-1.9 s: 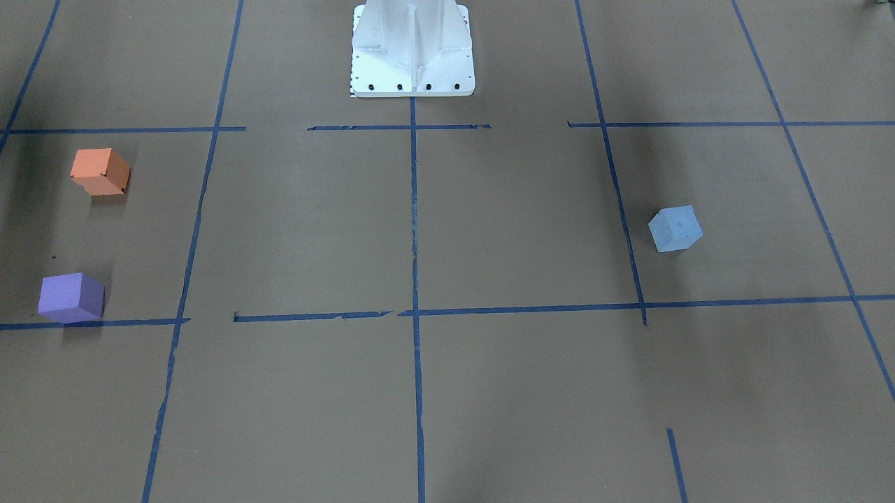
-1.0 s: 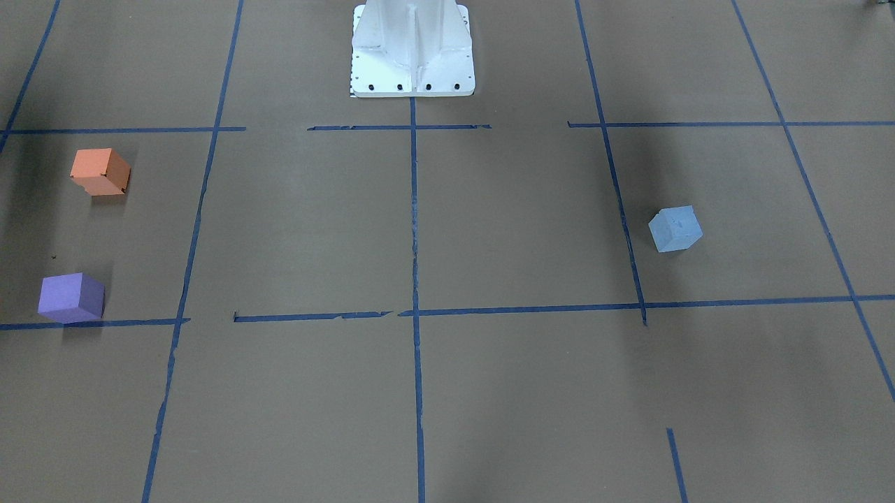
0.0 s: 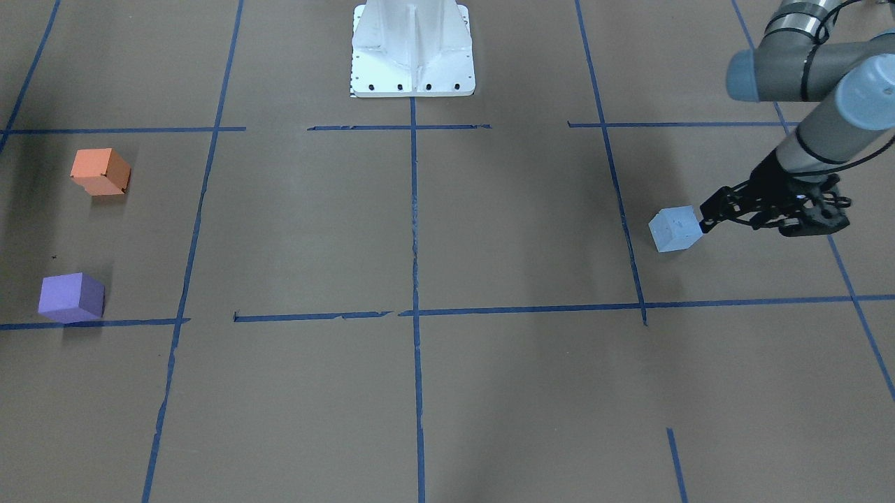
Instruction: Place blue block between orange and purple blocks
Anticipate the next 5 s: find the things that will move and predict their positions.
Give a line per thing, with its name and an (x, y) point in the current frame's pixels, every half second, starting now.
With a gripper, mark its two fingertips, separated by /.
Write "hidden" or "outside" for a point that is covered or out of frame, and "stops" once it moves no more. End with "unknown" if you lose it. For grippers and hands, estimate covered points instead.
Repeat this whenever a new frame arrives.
light blue block: (675, 229) (675, 229) (675, 229) (636, 231) (563, 235) (492, 239) (463, 238) (434, 237) (414, 236) stops
robot's left gripper: (754, 226)/(707, 228) (709, 223)/(664, 226) (695, 224)/(652, 228) (678, 228)/(649, 230) (617, 245)/(592, 244) (498, 234)/(472, 234) (429, 229)/(402, 230) (440, 229)/(392, 233) (543, 252)/(490, 254) (793, 271)/(735, 263) outside
robot's right gripper: outside outside outside outside outside outside outside outside outside outside (67, 229)/(5, 245)

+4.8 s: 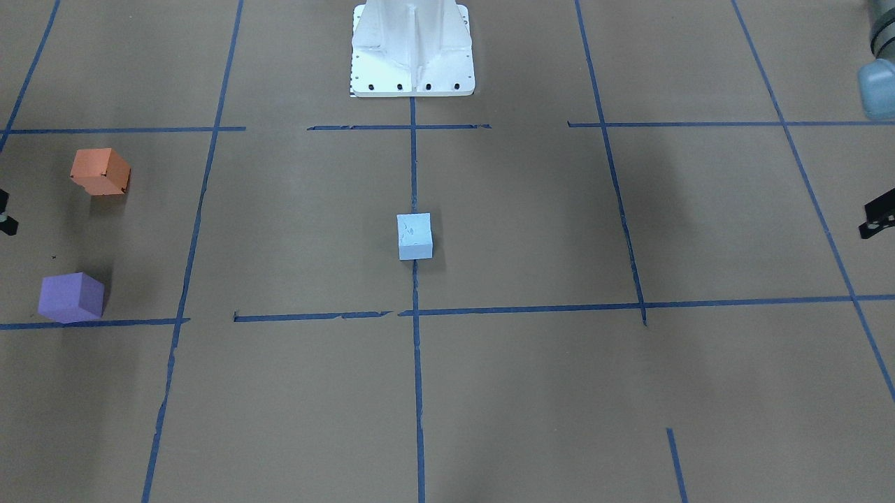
light blue block: (414, 236) (414, 236) (414, 236) (414, 236) (414, 236) (403, 239) (370, 247) (337, 256) (261, 259) (89, 251) (78, 241)
robot's left gripper: outside/(859, 235) outside stops
robot's right gripper: (13, 233)/outside (167, 216)/(107, 230) (323, 198)/(266, 207) (425, 211)/(370, 215) (445, 227)/(394, 231) (439, 239)/(391, 242) (438, 245)/(396, 247) (416, 255)/(387, 256) (276, 266)/(244, 269) (110, 256)/(76, 260) (84, 243)/(52, 245)

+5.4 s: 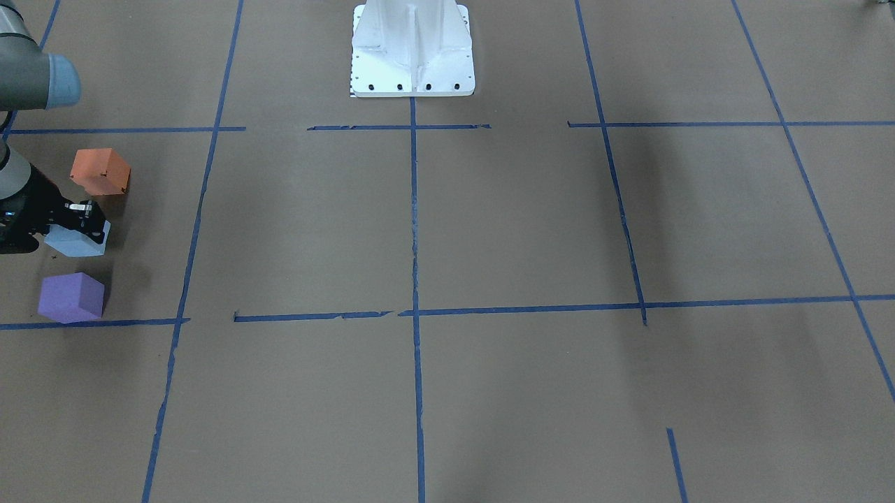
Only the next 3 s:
robot's right gripper: (102, 242)/(72, 243) (111, 244)/(81, 246) (116, 239)/(65, 242) (13, 230)/outside outside outside outside

